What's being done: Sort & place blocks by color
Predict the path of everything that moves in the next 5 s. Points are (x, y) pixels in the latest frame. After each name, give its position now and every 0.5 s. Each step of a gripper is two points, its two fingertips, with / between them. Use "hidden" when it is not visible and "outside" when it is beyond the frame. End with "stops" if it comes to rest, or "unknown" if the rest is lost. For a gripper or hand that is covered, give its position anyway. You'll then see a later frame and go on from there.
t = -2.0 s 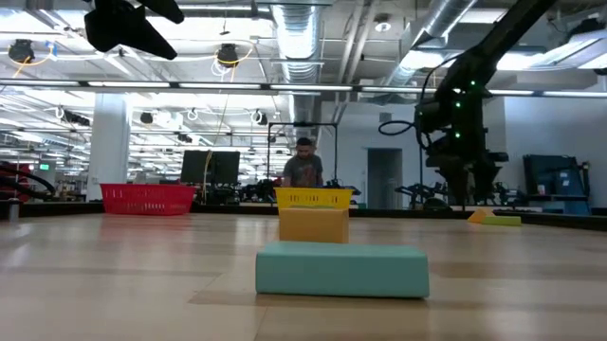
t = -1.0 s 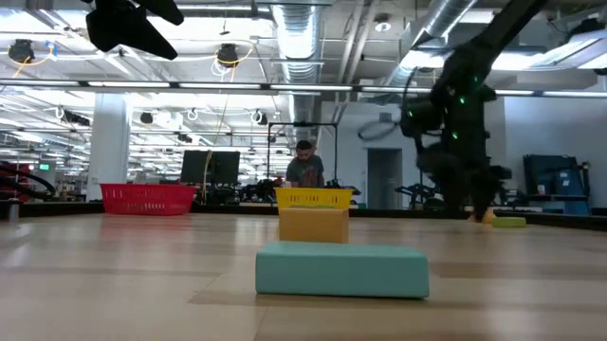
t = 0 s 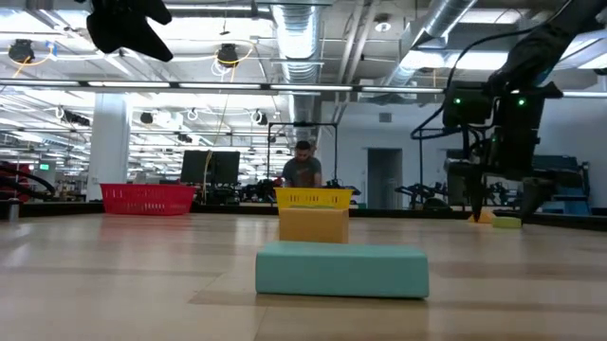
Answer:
flat yellow-green block: (506, 223) (475, 199) (307, 86) (60, 8) hidden hidden hidden hidden hidden hidden hidden
robot's left gripper: (171, 59)/(169, 26) (161, 63)/(156, 29) (83, 104)/(69, 92) (118, 89)/(114, 94) (125, 85)/(121, 90) (125, 86)/(118, 92) (123, 86)/(120, 78) (183, 106)/(193, 85) (268, 160)/(294, 151) (294, 186)/(321, 181) (324, 178)/(333, 150)
robot's right gripper: (477, 220)/(522, 225) (483, 223)/(496, 224) (332, 73)/(338, 88) outside outside outside (149, 3)/(183, 66) (340, 52)/(336, 68) (430, 65)/(418, 80) (487, 92)/(475, 114) (486, 65)/(462, 102)

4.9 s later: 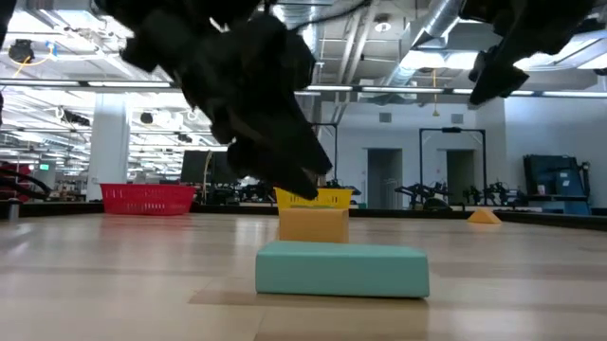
orange rectangular block: (314, 225) (314, 225) (314, 225) (314, 225) (309, 226) (297, 229) (316, 231) (389, 230) (461, 229) (505, 228) (505, 228)
robot's left gripper: (317, 195)/(329, 173) (330, 187)/(314, 165) (343, 223)/(330, 213) (393, 155)/(373, 132) (387, 221)/(364, 223) (361, 242)/(353, 268) (325, 283)/(307, 319) (325, 299)/(319, 328) (269, 139)/(267, 142) (167, 131)/(172, 131) (145, 179)/(152, 180)
robot's right gripper: (498, 67)/(473, 103) (483, 119)/(456, 151) (494, 116)/(467, 155) (485, 109)/(458, 150) (488, 111)/(459, 151) (488, 108)/(458, 149) (482, 110)/(454, 149) (482, 110)/(454, 149) (485, 100)/(459, 144) (399, 87)/(404, 128) (364, 88)/(379, 127)

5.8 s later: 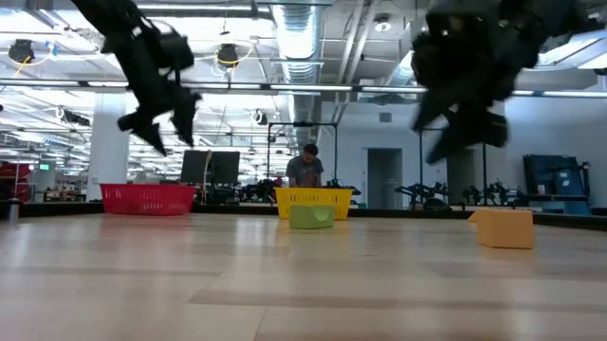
orange rectangular block: (505, 228) (505, 228) (504, 223) (449, 197) (313, 151) (295, 176) hidden hidden hidden hidden hidden
robot's left gripper: (165, 157)/(189, 151) (223, 110)/(226, 80) (223, 110)/(228, 81) (220, 102)/(224, 72) (220, 104)/(227, 75) (219, 104)/(226, 76) stops
robot's right gripper: (412, 129)/(428, 162) (507, 175)/(477, 183) (511, 253)/(480, 243) (435, 172)/(430, 176) (300, 150)/(307, 153) (281, 175)/(290, 178) (289, 170)/(311, 177) (404, 164)/(422, 164) (434, 183)/(454, 182) (471, 209)/(491, 204) (478, 212)/(499, 207)

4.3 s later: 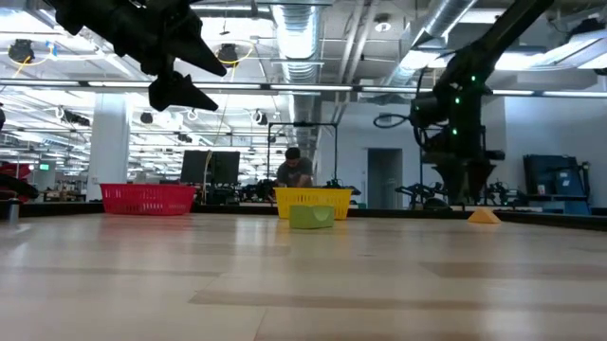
orange triangular block: (484, 216) (482, 216) (468, 214) (438, 211) (381, 185) (322, 167) hidden hidden hidden hidden hidden
robot's left gripper: (217, 107)/(224, 76) (216, 108)/(224, 75) (216, 108)/(225, 76) (216, 108)/(224, 76) (216, 108)/(225, 76) (216, 108)/(224, 77) (215, 109)/(222, 78) (221, 138)/(233, 111) (270, 186)/(304, 179) (286, 228)/(324, 233) (294, 236)/(297, 237)
robot's right gripper: (454, 200)/(475, 197) (477, 208)/(498, 202) (461, 222)/(483, 220) (448, 225)/(461, 223) (385, 178)/(392, 179) (308, 177)/(316, 181) (286, 163)/(310, 174) (400, 88)/(412, 102) (499, 69)/(512, 94) (510, 71)/(515, 97) (499, 76)/(505, 100)

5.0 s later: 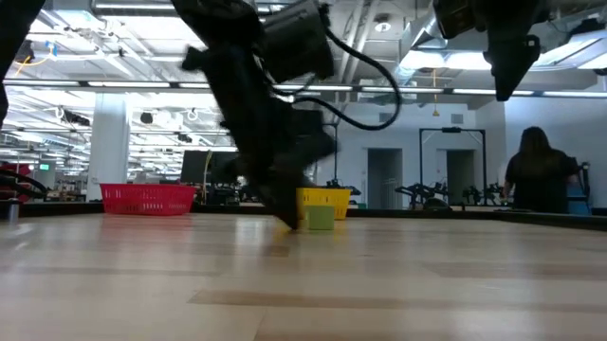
green notched block: (319, 218) (319, 218) (317, 218) (315, 217) (314, 217) (314, 217) (312, 211) (306, 191) hidden hidden hidden
robot's left gripper: (291, 233)/(293, 233) (204, 59)/(204, 59) (159, 3)/outside (124, 41)/(117, 14) (118, 47)/(107, 19) (130, 36)/(122, 5) (136, 44)/(139, 17) (140, 52)/(146, 27) (122, 71)/(129, 51) (117, 75)/(119, 57) (115, 75)/(115, 57)
robot's right gripper: (499, 77)/(505, 100) (459, 73)/(466, 99) (314, 152)/(353, 168) (290, 219)/(336, 224) (317, 223)/(337, 224) (319, 142)/(324, 144) (330, 198)/(314, 195) (319, 225)/(313, 223) (162, 5)/(162, 11) outside outside

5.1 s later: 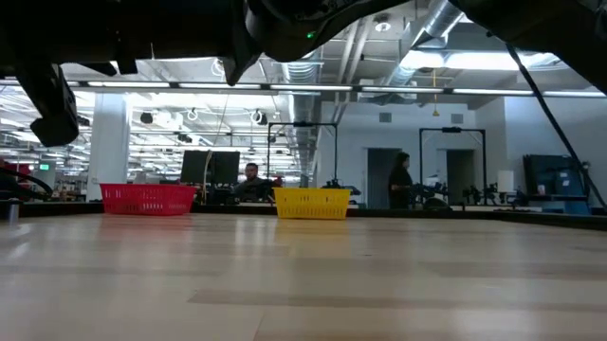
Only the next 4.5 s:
teal rectangular block: hidden hidden hidden hidden hidden hidden hidden (568, 169) (269, 69) (204, 33)
robot's left gripper: (115, 75)/(115, 57) (115, 75)/(116, 56) (115, 75)/(116, 56) (119, 74)/(122, 55) (126, 70)/(133, 52) (132, 66)/(141, 47) (132, 66)/(142, 47) (131, 67)/(141, 48) (132, 70)/(146, 50) (139, 58)/(151, 27)
robot's right gripper: outside outside outside (394, 24)/(384, 68) outside outside outside outside/(592, 200) (247, 55)/(252, 65) (193, 12)/(192, 23)

